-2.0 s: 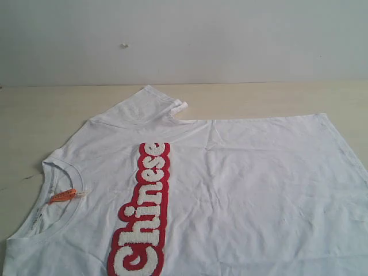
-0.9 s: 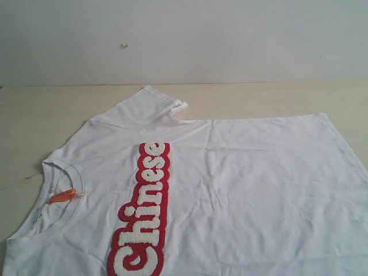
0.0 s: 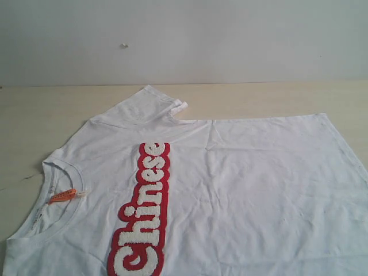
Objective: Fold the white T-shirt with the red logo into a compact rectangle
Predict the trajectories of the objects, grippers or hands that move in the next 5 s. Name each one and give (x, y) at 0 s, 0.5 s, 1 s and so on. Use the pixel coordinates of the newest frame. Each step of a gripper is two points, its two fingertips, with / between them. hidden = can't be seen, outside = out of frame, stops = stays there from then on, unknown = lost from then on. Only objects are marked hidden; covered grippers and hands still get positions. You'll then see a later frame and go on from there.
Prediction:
robot's left gripper: outside outside outside outside outside outside outside outside (59, 21)/(59, 21) (31, 53)/(31, 54) (14, 168)/(14, 169)

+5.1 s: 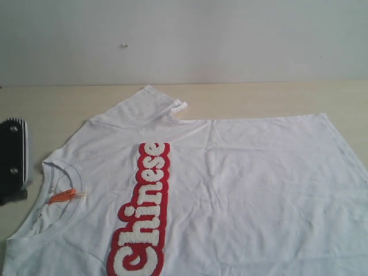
robot's left gripper: (20, 192)/(20, 193) (26, 250)/(26, 250) (38, 235)/(37, 236) (49, 198)/(49, 198) (47, 183)/(47, 184) (62, 198)/(62, 198) (72, 198)/(72, 199) (72, 178)/(61, 219) stops
robot's right gripper: outside outside outside (364, 62)/(364, 62) (330, 160)/(330, 160) (348, 175)/(348, 174) (338, 177)/(333, 156) (344, 187)/(333, 153) (354, 200)/(346, 167) (362, 206)/(352, 175) outside/(360, 176)

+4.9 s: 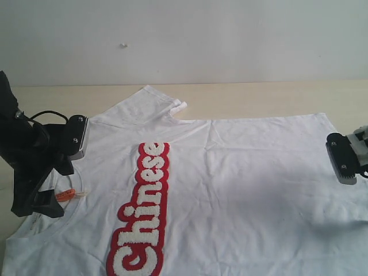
white T-shirt with red logo: (193, 198) (193, 198) (193, 198) (194, 198) (193, 198) (191, 197) (178, 193) (159, 161) (157, 142) (157, 155) (158, 190)
robot's left gripper: (71, 176)/(61, 217) (71, 176)/(61, 217) (72, 178)/(62, 219) (80, 194)/(68, 234) (80, 191)/(70, 230) (73, 211)/(72, 213) (49, 165)/(48, 167) (18, 118)/(17, 120) outside outside outside
robot's right gripper: outside/(358, 174) outside/(360, 183) outside/(363, 197) (363, 196)/(362, 195) (361, 194)/(361, 193) (359, 189)/(359, 188) outside outside outside outside outside

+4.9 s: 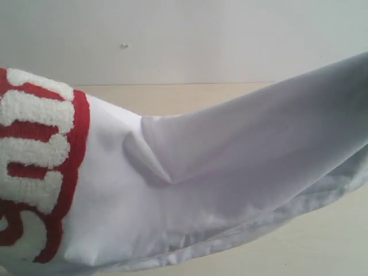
white T-shirt with red logo: (155, 181) (167, 224) (157, 204) (153, 196) (148, 193) (147, 193) (147, 193) (147, 193) (148, 185) (148, 182) (148, 182)
robot's left gripper: outside outside (12, 124)/(13, 126) (38, 127)/(39, 128) (46, 123)/(49, 126) (26, 93)/(58, 112) (43, 128)/(44, 128) (90, 155)/(91, 156) (57, 149)/(70, 150) (17, 198)/(42, 197) (21, 265)/(56, 260)
robot's right gripper: outside outside (350, 145)/(351, 143) (322, 141)/(324, 139) (307, 131)/(327, 108) (301, 132)/(322, 120) (286, 147)/(286, 147) (277, 176)/(277, 176) (283, 160)/(283, 160) (289, 155)/(289, 155) (276, 163)/(276, 163)

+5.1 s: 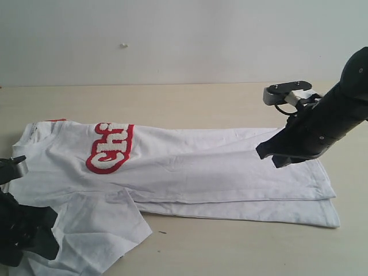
white T-shirt with red logo: (148, 182) (149, 182) (151, 183) (162, 183) (173, 176) (175, 175) stops
robot's left gripper: (22, 262)/(57, 256) (32, 264)/(67, 254) (56, 264)/(58, 264) (70, 244)/(72, 243) (110, 179)/(112, 177) (100, 155)/(118, 133) (81, 181)/(99, 168) (106, 183)/(124, 170) (136, 145)/(137, 144) (127, 139)/(145, 117) (68, 174)/(85, 165)

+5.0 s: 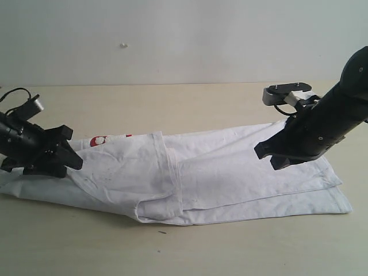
white T-shirt with red logo: (175, 174) (175, 174) (175, 174) (177, 174) (177, 175) (155, 176) (143, 168) (159, 164) (189, 164) (204, 171) (205, 175)
robot's left gripper: (68, 174)/(85, 165) outside/(23, 132) outside/(27, 158) (8, 184)/(36, 162) (50, 180)/(62, 172) (23, 178)/(27, 175) (9, 125)/(11, 121) (77, 98)/(79, 94) (165, 77)/(169, 73) (226, 134)/(231, 130) (242, 127)/(262, 113)
robot's right gripper: (274, 166)/(274, 166) (273, 166)/(273, 165) (272, 165)/(272, 165) (272, 165)/(272, 165) (272, 165)/(272, 165) (272, 166)/(272, 165) (271, 165)/(271, 165) (291, 160)/(291, 160) (320, 161)/(320, 161) stops

